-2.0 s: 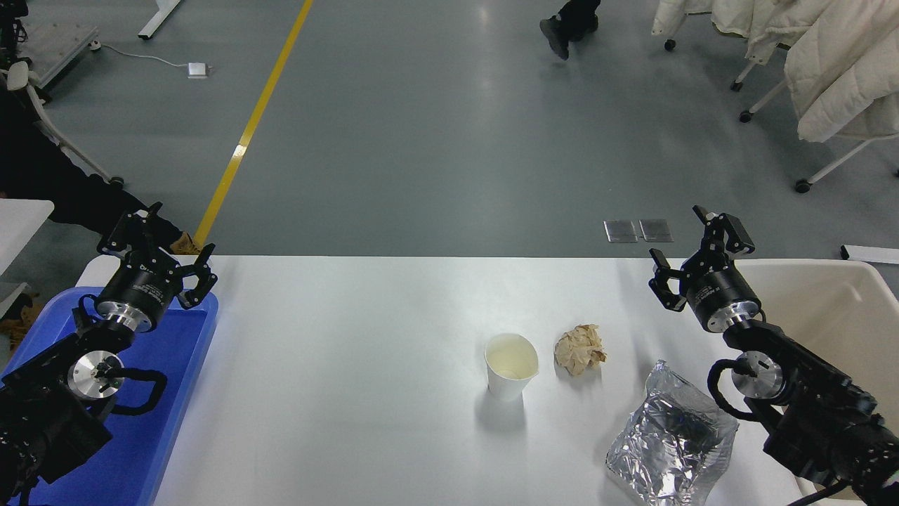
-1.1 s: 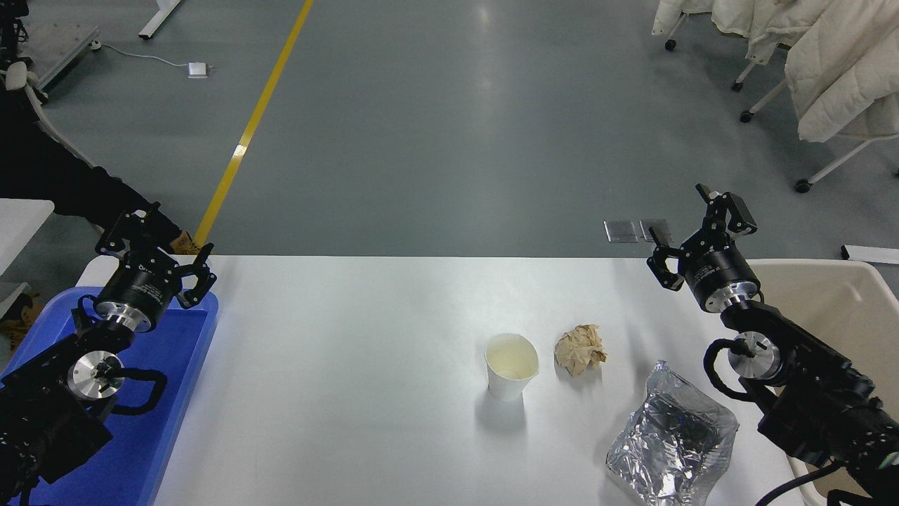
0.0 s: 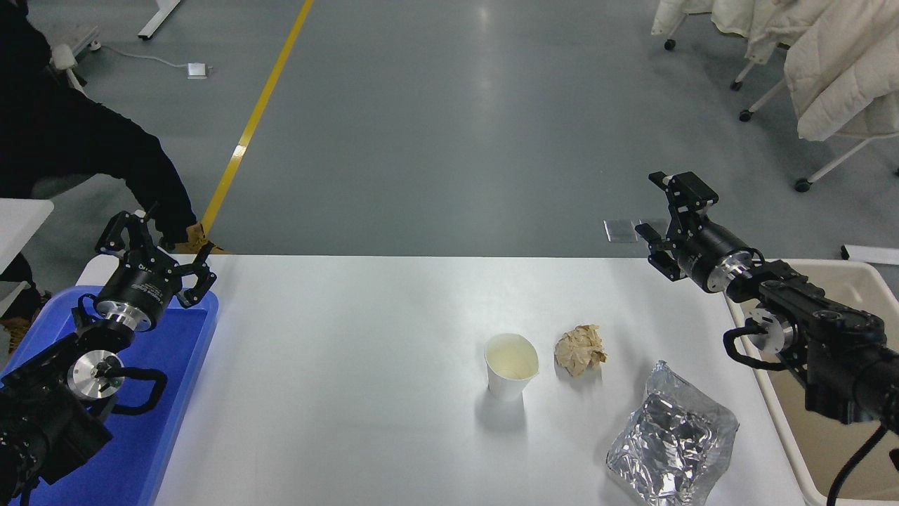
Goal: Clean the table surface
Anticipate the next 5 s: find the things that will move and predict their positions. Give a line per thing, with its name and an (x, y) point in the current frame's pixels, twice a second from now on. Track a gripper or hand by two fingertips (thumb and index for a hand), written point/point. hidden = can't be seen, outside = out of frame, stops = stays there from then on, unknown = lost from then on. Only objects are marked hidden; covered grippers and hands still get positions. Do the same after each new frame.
white paper cup: (510, 365) (510, 365) (510, 365) (510, 365) (510, 365) (510, 365) (509, 365) (506, 366) (500, 368) (503, 358) (554, 320)
left hand: outside (18, 32)/(28, 44) (16, 43)/(31, 55) (7, 65)/(17, 76) outside outside outside outside outside outside outside
robot's right gripper: (652, 173)/(639, 220) (626, 173)/(632, 217) (592, 263)/(621, 286) (569, 338)/(610, 347) (539, 354)/(582, 368) (515, 343)/(558, 362) (510, 364)/(554, 380) (488, 365)/(527, 376) (509, 376)/(509, 376) (510, 367)/(510, 367) (563, 332)/(563, 332)

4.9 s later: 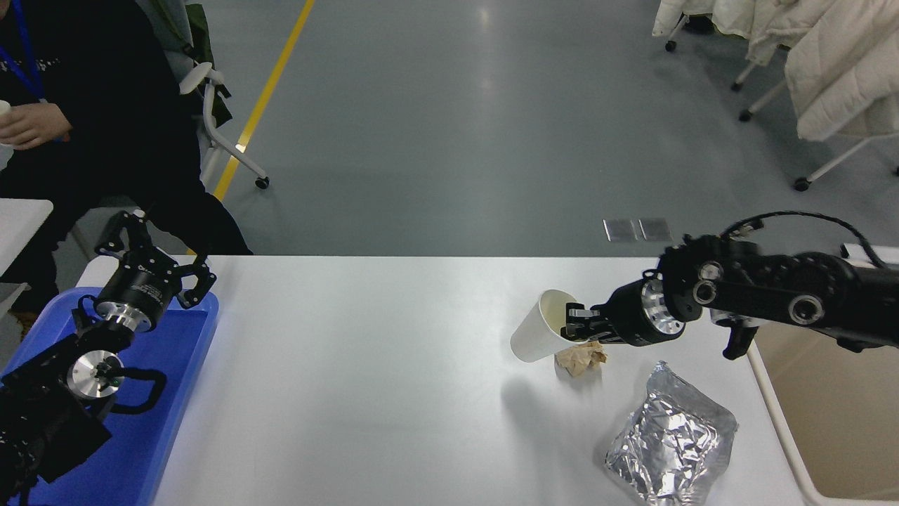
white paper cup: (544, 326) (611, 288) (663, 255) (714, 234) (825, 232) (897, 261) (889, 318) (861, 354) (843, 360) hidden hidden
small white drinking cup: (1, 134) (92, 113) (198, 104) (215, 104) (211, 97) (194, 89) (160, 87) (121, 84) (95, 77) (55, 61) (34, 58)
right hand: (8, 110)/(0, 122) (102, 94)/(95, 111) (193, 82)/(212, 102) (207, 81)/(230, 102) (203, 75)/(225, 95) (190, 68)/(207, 88) (160, 66)/(170, 86) (124, 63)/(129, 83) (102, 57)/(101, 75) (64, 44)/(56, 60) (44, 41)/(31, 55)
robot's right gripper: (552, 340)/(552, 340) (626, 299)/(626, 299) (678, 264)/(678, 264) (720, 247)/(720, 247) (860, 220)/(860, 220) outside outside (867, 367)/(867, 367) (839, 348)/(873, 399) (865, 328)/outside outside

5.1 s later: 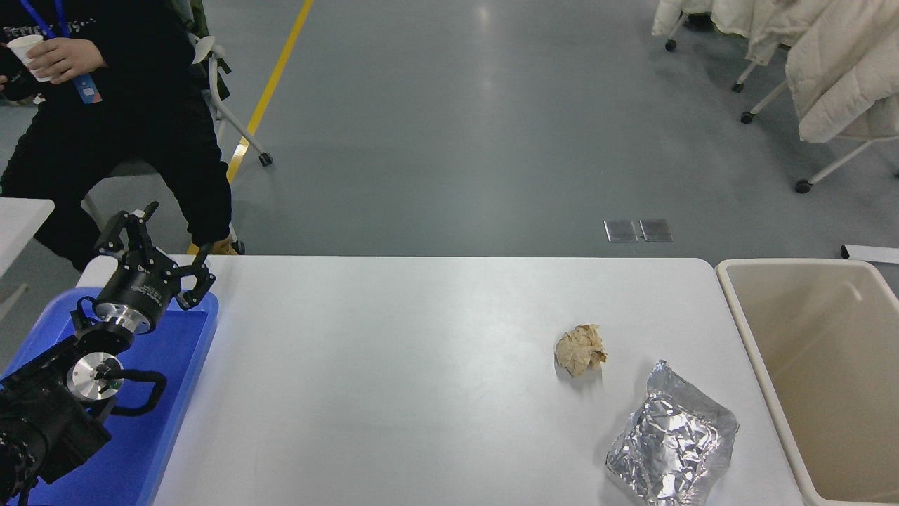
small white drinking cup: (31, 58) (28, 56) (26, 47) (12, 34) (9, 47) (7, 43) (7, 42) (7, 47) stops
right hand: (41, 41)/(28, 55) (38, 41)/(23, 53) (36, 32)/(20, 43) (21, 20)/(5, 30) (18, 33)/(1, 42) (15, 28)/(0, 37) (14, 27)/(0, 34) (15, 31)/(0, 39) stops
robot's right gripper: outside (890, 198)/(879, 256) (751, 197)/(719, 248) (650, 214)/(609, 256) (612, 230)/(572, 271) (609, 229)/(571, 270) (616, 207)/(574, 246) (615, 200)/(583, 246) (612, 242)/(616, 285) (708, 280)/(738, 317) (788, 364)/(833, 405)

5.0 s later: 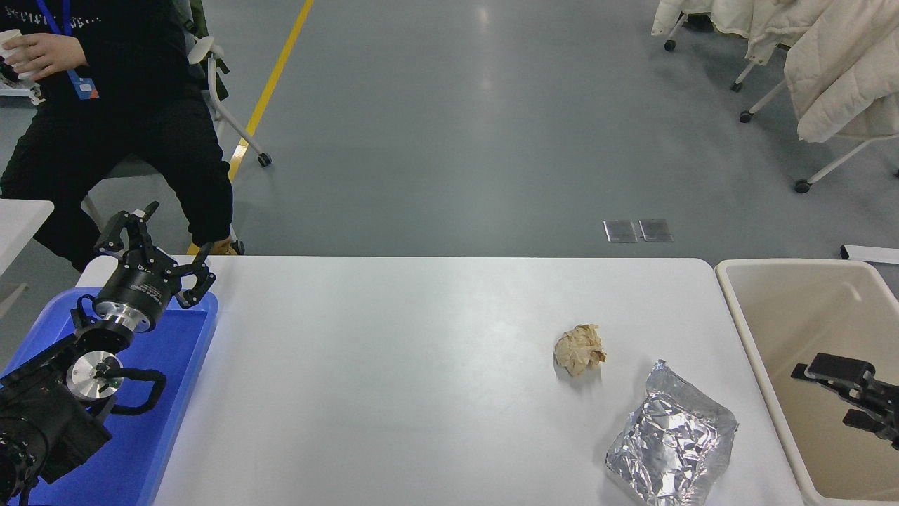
silver foil bag: (671, 439) (671, 439) (671, 439) (671, 439) (671, 439) (669, 437) (677, 439) (718, 430) (793, 412) (859, 387) (889, 350)
robot's right gripper: (789, 365)/(834, 406) (783, 427)/(833, 471) (735, 454)/(781, 499) (703, 456)/(744, 501) (679, 452)/(714, 489) (680, 468)/(680, 468) (699, 472)/(699, 472) (731, 459)/(731, 459) (811, 437)/(811, 437) (897, 422)/(897, 422) outside

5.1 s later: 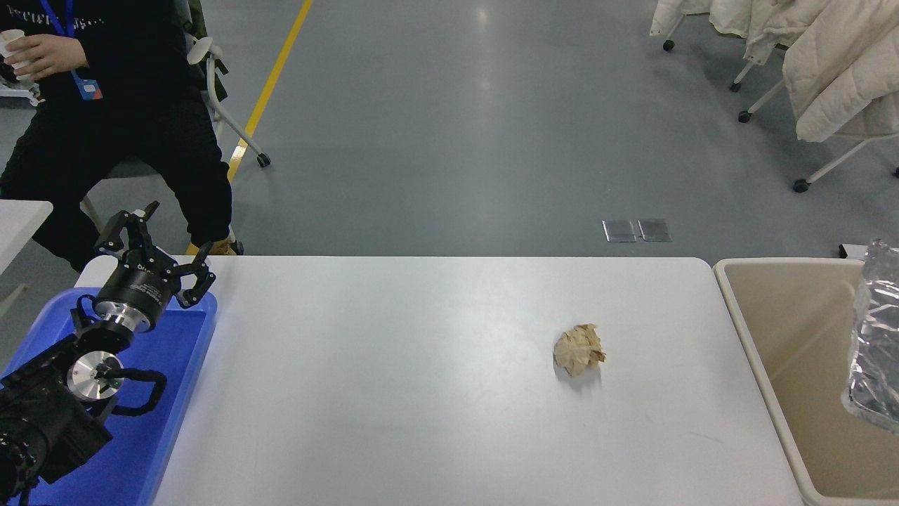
silver foil bag: (893, 342) (873, 311) (845, 324) (831, 346) (829, 347) hidden hidden hidden hidden hidden hidden
robot's right gripper: outside outside (884, 350)/(884, 350) (856, 374)/(856, 374) (827, 351)/(864, 401) (863, 336)/(897, 389) (838, 250)/(854, 304) (703, 213)/(694, 266) (646, 207)/(610, 252) (656, 206)/(611, 242) (656, 212)/(610, 246)

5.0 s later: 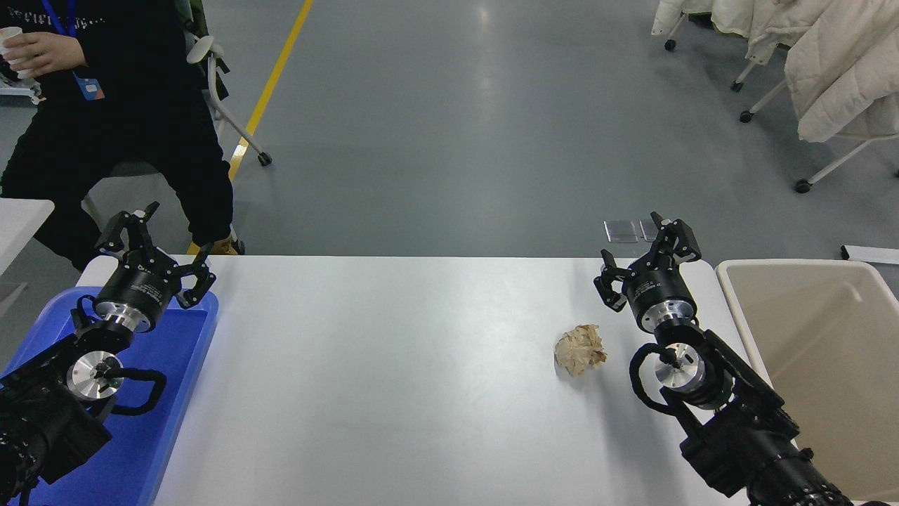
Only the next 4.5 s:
robot's right gripper: (656, 212)/(610, 246) (658, 214)/(603, 240) (650, 189)/(616, 232) (618, 198)/(607, 243) (597, 269)/(629, 298) (597, 308)/(645, 328) (568, 334)/(616, 351) (567, 338)/(616, 354) (547, 341)/(595, 356) (565, 347)/(565, 347)

